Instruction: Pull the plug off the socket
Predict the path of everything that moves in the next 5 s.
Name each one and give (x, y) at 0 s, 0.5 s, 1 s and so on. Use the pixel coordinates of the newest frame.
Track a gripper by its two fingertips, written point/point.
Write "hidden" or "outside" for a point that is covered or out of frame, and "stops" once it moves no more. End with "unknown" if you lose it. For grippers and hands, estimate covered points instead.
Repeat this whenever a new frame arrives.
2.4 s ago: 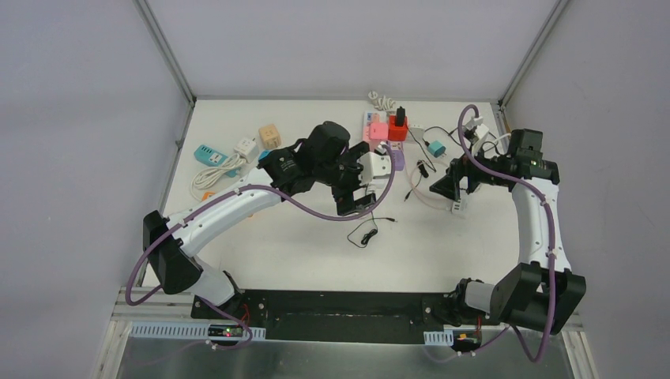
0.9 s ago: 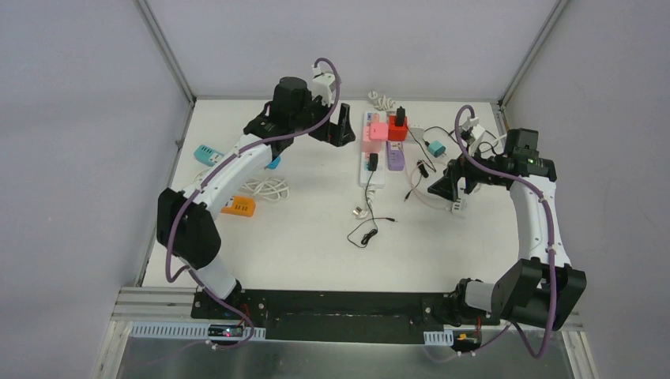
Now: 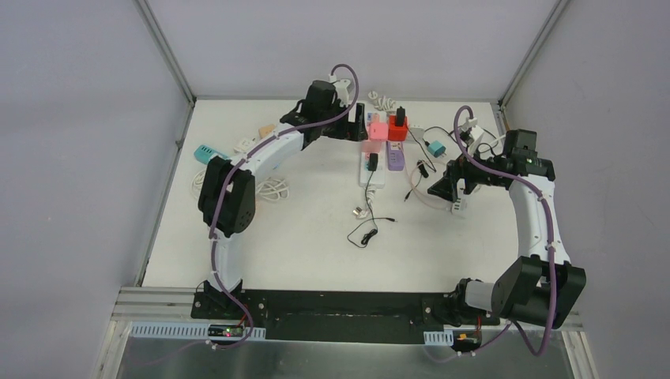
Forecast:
white power strip with pink adapters: (373, 149) (373, 149) (373, 149) (373, 149) (373, 149) (373, 149) (373, 149) (373, 150) (368, 158) (359, 167) (350, 173)
black plug with thin cable: (373, 162) (373, 162) (373, 162) (373, 162) (373, 162) (374, 162) (374, 162) (374, 163) (369, 172) (364, 179) (362, 182)
robot's left gripper: (351, 125)/(370, 134) (357, 126)/(377, 135) (362, 127)/(379, 142) (346, 122)/(357, 138) (361, 118)/(364, 139) (374, 119)/(372, 141) (376, 119)/(375, 141) (377, 122)/(375, 140) (370, 133)/(370, 151) (354, 140)/(358, 156) (344, 150)/(353, 164)

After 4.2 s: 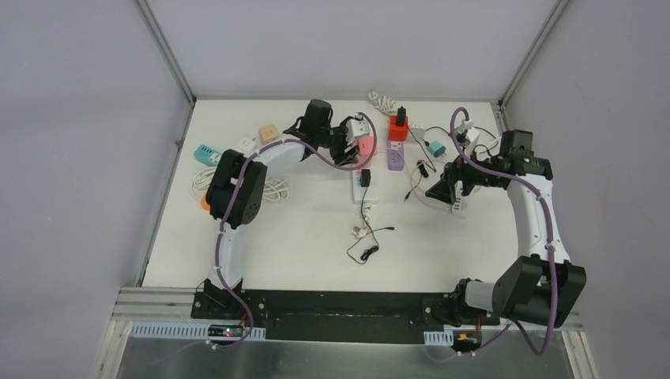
white power strip with pink adapters: (364, 163) (355, 170) (347, 175) stops
robot's left gripper: (361, 138)/(362, 155) (348, 145)/(354, 160) (343, 153)/(353, 166) (341, 157)/(352, 169) (340, 158)/(352, 170) (340, 159)/(352, 170) (337, 160)/(352, 174) (333, 165)/(350, 181) (317, 130)/(341, 146) (288, 67)/(314, 73) (286, 93)/(312, 99)
robot's right gripper: (426, 193)/(440, 177) (422, 196)/(435, 179) (422, 196)/(434, 179) (422, 196)/(434, 179) (422, 196)/(434, 179) (422, 196)/(434, 179) (422, 196)/(434, 179) (422, 197)/(435, 180) (396, 199)/(407, 179) (353, 186)/(364, 167) (358, 183)/(373, 169)

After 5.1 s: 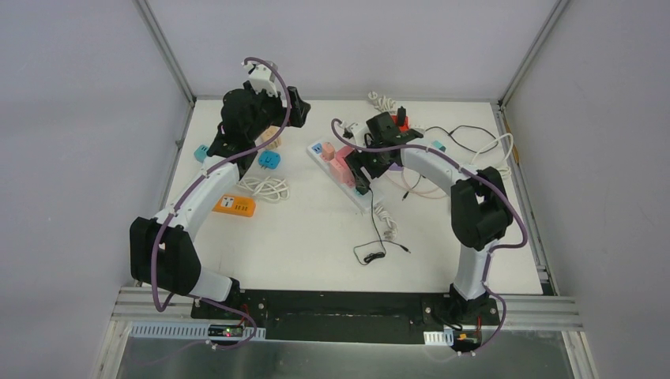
white power strip with pink adapters: (344, 175) (344, 175) (344, 176) (349, 183) (359, 194) (365, 204) (365, 207) stops
black plug with thin cable: (362, 185) (364, 184) (367, 184) (376, 187) (388, 194) (394, 200) (396, 202) (396, 203) (397, 204) stops
robot's left gripper: (286, 93)/(312, 99) (285, 92)/(312, 99) (285, 92)/(312, 100) (288, 95)/(314, 105) (317, 116)/(331, 141) (330, 162)/(332, 190) (340, 180)/(339, 210) (343, 179)/(342, 205) (347, 184)/(347, 199) (348, 190)/(348, 196) (349, 191)/(349, 197)
robot's right gripper: (358, 184)/(373, 170) (359, 186)/(369, 177) (362, 184)/(367, 180) (374, 188)/(377, 183) (389, 201)/(391, 195) (391, 203)/(392, 197) (394, 206)/(394, 199) stops

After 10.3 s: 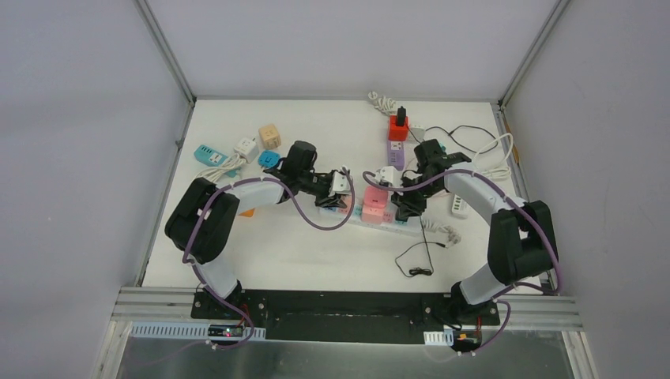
robot's left gripper: (353, 195)/(353, 201) (352, 193)/(351, 199) (354, 195)/(353, 200) (353, 194)/(352, 200) (352, 194)/(351, 199) (356, 196)/(355, 202) (356, 197)/(355, 203) (352, 194)/(351, 199) (357, 197)/(356, 203) (356, 189)/(354, 207) (347, 173)/(352, 199)

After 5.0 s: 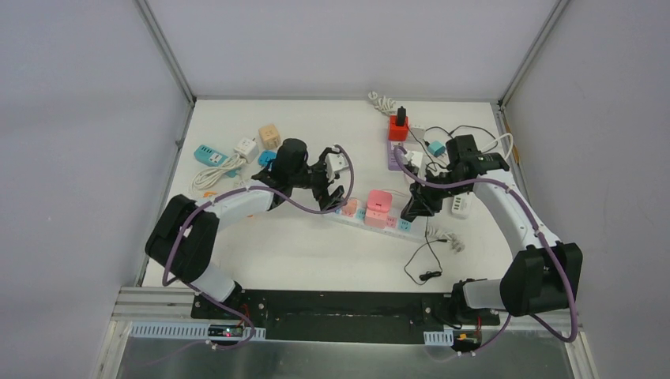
black plug with thin cable: (408, 214) (404, 213) (403, 204) (411, 181) (415, 170) (415, 166) (414, 164) (414, 164) (414, 164) (412, 163) (401, 153)
robot's left gripper: (346, 171)/(351, 197) (339, 166)/(346, 194) (338, 136)/(350, 164) (361, 85)/(372, 117) (388, 145)/(388, 180) (406, 153)/(405, 184) (413, 147)/(415, 174) (417, 151)/(418, 171) (419, 155)/(420, 166) (418, 159)/(419, 170) (390, 136)/(393, 147)
robot's right gripper: (407, 213)/(408, 207) (402, 212)/(404, 206) (402, 202)/(404, 197) (411, 177)/(413, 173) (417, 165)/(419, 164) (416, 160)/(417, 160) (415, 160)/(416, 160) (415, 159)/(416, 159) (415, 159)/(416, 158) (412, 161)/(416, 160) (424, 158)/(427, 157)

